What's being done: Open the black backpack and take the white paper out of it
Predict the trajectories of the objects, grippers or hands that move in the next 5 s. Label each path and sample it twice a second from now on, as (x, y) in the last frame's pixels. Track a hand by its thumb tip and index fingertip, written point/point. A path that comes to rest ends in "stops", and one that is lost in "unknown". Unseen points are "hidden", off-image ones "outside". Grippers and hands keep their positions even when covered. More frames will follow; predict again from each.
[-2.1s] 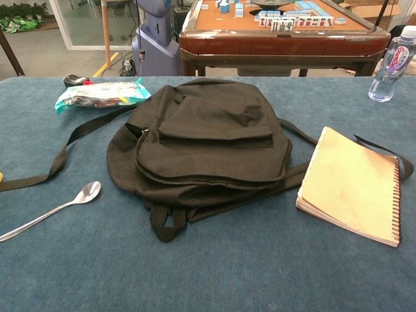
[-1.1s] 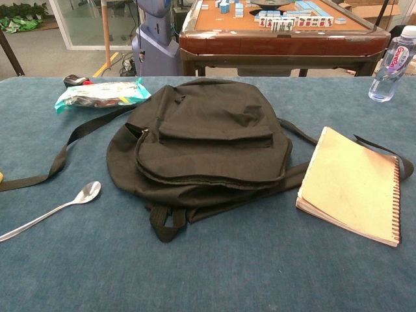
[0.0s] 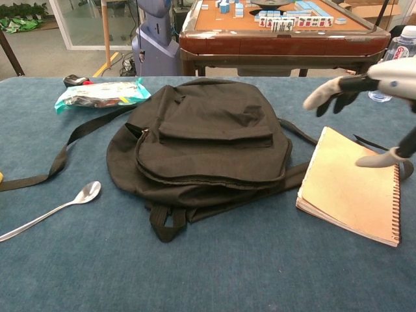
black backpack: (200, 150) (200, 150) (200, 150) (200, 149) (200, 149) (199, 145) (199, 138) (200, 131) (201, 132) stops
left robot hand: outside outside outside outside outside outside outside (137, 89)/(163, 58) (182, 137)/(208, 111) (166, 163)/(206, 119) (164, 171)/(203, 128)
right robot hand: (358, 163)/(305, 107) (265, 179)/(221, 135) (231, 180)/(195, 141) (222, 169)/(194, 138) (215, 143)/(200, 127) (218, 118)/(212, 98) (224, 85)/(224, 61) (237, 72)/(239, 48) (237, 77)/(241, 54) (238, 82)/(243, 59) (239, 84)/(244, 60)

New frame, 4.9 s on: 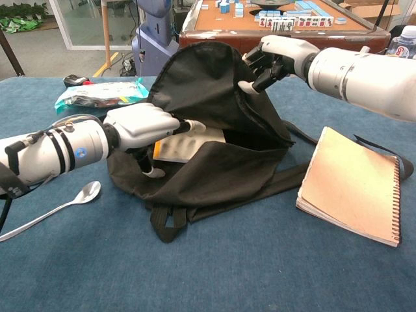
black backpack: (201, 135) (201, 134) (201, 135) (201, 135) (201, 135) (202, 131) (202, 132) (202, 135) (200, 146) stops
white paper booklet with yellow spine: (190, 133) (191, 132) (193, 129) (193, 129) (193, 128) (194, 122) (187, 111) (170, 97) (92, 49) (69, 40) (117, 72)
left robot hand: (163, 174)/(204, 129) (169, 163)/(199, 124) (172, 158)/(196, 125) (173, 160)/(192, 135) (175, 153)/(188, 133) (178, 128)/(183, 120) (168, 103)/(171, 95) (145, 73)/(148, 61) (41, 15)/(49, 11) (31, 2)/(39, 0) (109, 42)/(110, 33)
right robot hand: (239, 84)/(244, 60) (241, 83)/(245, 59) (243, 84)/(247, 60) (242, 85)/(247, 61) (242, 84)/(247, 60) (245, 73)/(251, 50) (245, 75)/(251, 52) (245, 82)/(251, 59) (234, 122)/(225, 97) (249, 122)/(223, 72) (321, 72)/(294, 12)

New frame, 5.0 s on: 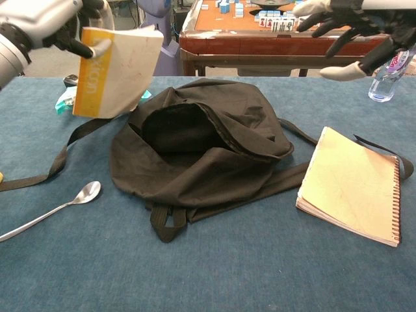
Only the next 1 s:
white paper booklet with yellow spine: (117, 72) (131, 117) (129, 121)
left robot hand: (109, 42)/(110, 33) (143, 116)/(149, 86) (80, 107)/(86, 56)
right robot hand: (321, 72)/(294, 12) (376, 69)/(355, 13) (415, 73)/(402, 31)

